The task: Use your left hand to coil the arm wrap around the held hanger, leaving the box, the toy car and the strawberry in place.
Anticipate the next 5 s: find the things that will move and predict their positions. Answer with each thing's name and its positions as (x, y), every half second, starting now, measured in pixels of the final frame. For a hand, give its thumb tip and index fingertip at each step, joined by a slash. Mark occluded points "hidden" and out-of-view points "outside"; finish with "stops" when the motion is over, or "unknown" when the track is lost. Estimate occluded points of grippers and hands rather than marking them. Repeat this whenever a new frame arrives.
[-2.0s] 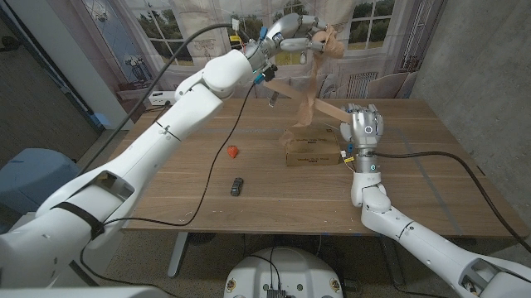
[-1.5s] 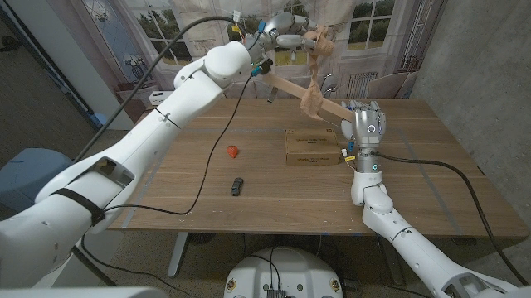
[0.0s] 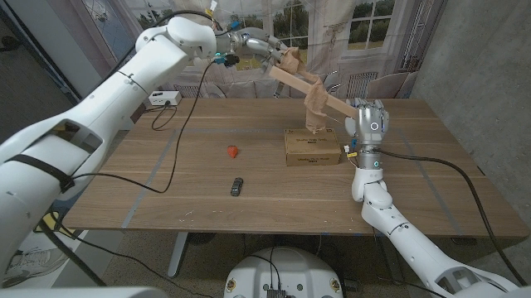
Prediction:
wooden clip hanger: (314, 94) (318, 92) (328, 88) (334, 83) (334, 82) (333, 82) (333, 82) (333, 83) (332, 85) (327, 88) (324, 89)
beige arm wrap bandage: (306, 88) (310, 94) (313, 92) (317, 92) (322, 92) (327, 94) (331, 95) (334, 91) (336, 79) (329, 73) (325, 74)
left robot hand: (281, 58)/(287, 49) (272, 70)/(280, 64) (271, 84)/(281, 76) (278, 93)/(286, 84) (293, 97)/(300, 83) (305, 107)/(312, 90) (317, 111)/(324, 91) (325, 103)/(331, 81) (327, 86)/(331, 62) (327, 73)/(329, 45) (327, 67)/(334, 38)
right robot hand: (349, 118)/(348, 101) (355, 116)/(356, 99) (361, 113)/(363, 98) (364, 111)/(369, 96) (363, 110)/(370, 95) (363, 110)/(370, 95) (363, 111)/(369, 95) (363, 112)/(368, 96) (361, 113)/(367, 97) (358, 113)/(364, 98) (356, 114)/(363, 99)

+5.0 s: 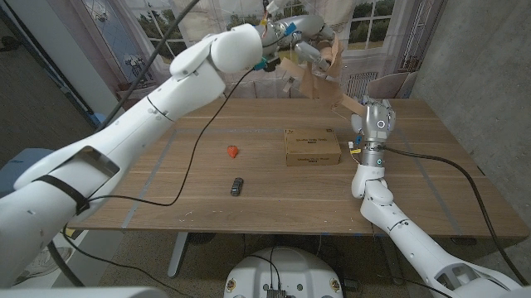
beige arm wrap bandage: (325, 74) (321, 78) (319, 82) (321, 77) (320, 75) (319, 75) (319, 76) (323, 81) (322, 82) (320, 84) (319, 89)
left robot hand: (327, 67)/(334, 38) (320, 69)/(330, 53) (315, 75)/(326, 65) (317, 61)/(329, 49) (312, 56)/(323, 45) (304, 54)/(315, 46) (297, 55)/(307, 49) (293, 64)/(302, 60) (292, 71)/(302, 66) (292, 78)/(302, 72) (293, 77)/(301, 74)
right robot hand: (356, 114)/(363, 99) (355, 115)/(361, 99) (355, 115)/(361, 99) (356, 115)/(362, 99) (358, 115)/(364, 99) (360, 114)/(367, 99) (363, 114)/(370, 98) (367, 112)/(374, 97) (367, 110)/(376, 95) (368, 109)/(377, 94) (363, 109)/(373, 92)

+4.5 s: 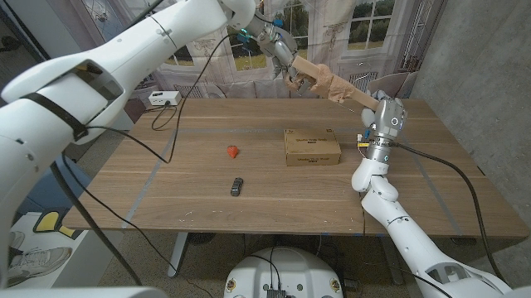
wooden clip hanger: (334, 87) (332, 86) (329, 85) (329, 83) (325, 82) (320, 84) (314, 91) (306, 100) (300, 107) (300, 113) (304, 123)
beige arm wrap bandage: (320, 84) (319, 89) (318, 93) (315, 89) (308, 80) (312, 89) (314, 100) (309, 106) (304, 113) (303, 118) (304, 125)
left robot hand: (292, 78)/(302, 72) (293, 77)/(301, 74) (294, 76)/(300, 75) (296, 72)/(301, 75) (297, 53)/(303, 48) (287, 26)/(296, 16) (258, 11)/(268, 2) (242, 9)/(251, 0) (241, 10)/(248, 0) (241, 17)/(251, 0) (244, 21)/(256, 0)
right robot hand: (368, 109)/(377, 94) (363, 109)/(373, 92) (358, 109)/(368, 91) (354, 108)/(364, 92) (351, 109)/(361, 94) (347, 112)/(356, 97) (343, 116)/(349, 101) (338, 121)/(342, 105) (333, 125)/(335, 108) (331, 127)/(334, 112) (334, 132)/(339, 118)

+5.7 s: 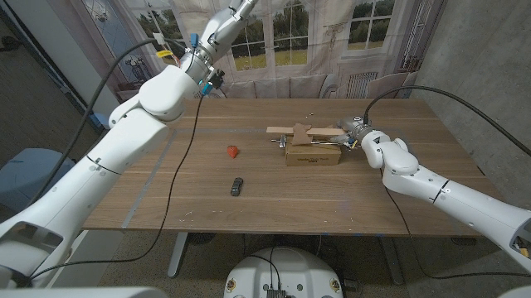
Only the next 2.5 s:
right robot hand: (331, 139)/(337, 123) (329, 136)/(332, 125) (328, 133)/(327, 126) (330, 127)/(327, 119) (337, 114)/(336, 99) (342, 107)/(341, 88)

